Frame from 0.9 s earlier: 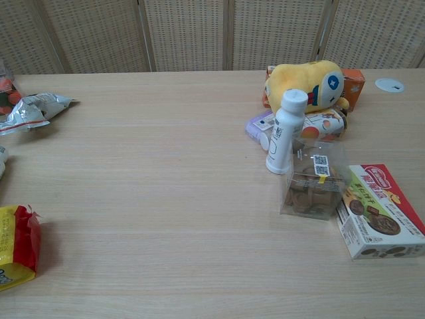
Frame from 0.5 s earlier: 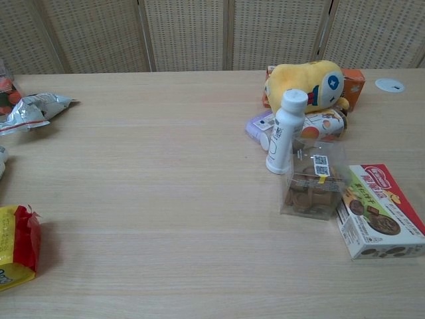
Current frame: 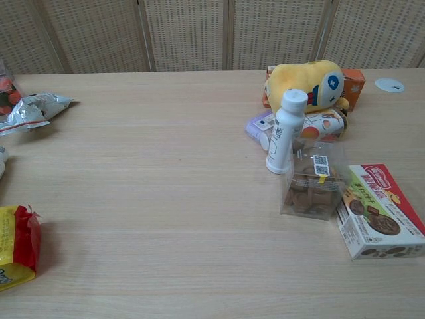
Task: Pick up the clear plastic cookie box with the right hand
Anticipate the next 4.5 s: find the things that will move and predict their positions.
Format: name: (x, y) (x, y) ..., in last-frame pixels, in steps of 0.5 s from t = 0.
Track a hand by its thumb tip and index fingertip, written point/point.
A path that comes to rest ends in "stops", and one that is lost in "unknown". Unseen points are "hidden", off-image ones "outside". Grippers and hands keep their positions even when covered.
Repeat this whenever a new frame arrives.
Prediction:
clear plastic cookie box: (314, 179) (314, 179) (314, 179) (314, 179) (314, 179) (315, 180) (321, 170) (332, 145) (345, 108) (361, 65)
five-fingered robot hand: outside (424, 167)/(402, 82) (375, 195)/(349, 112) (341, 193)/(319, 116) (328, 200)/(309, 126) (320, 197)/(303, 124) (322, 186)/(306, 122) (333, 161)/(315, 102) (345, 122)/(328, 63) (361, 79)/(344, 20)

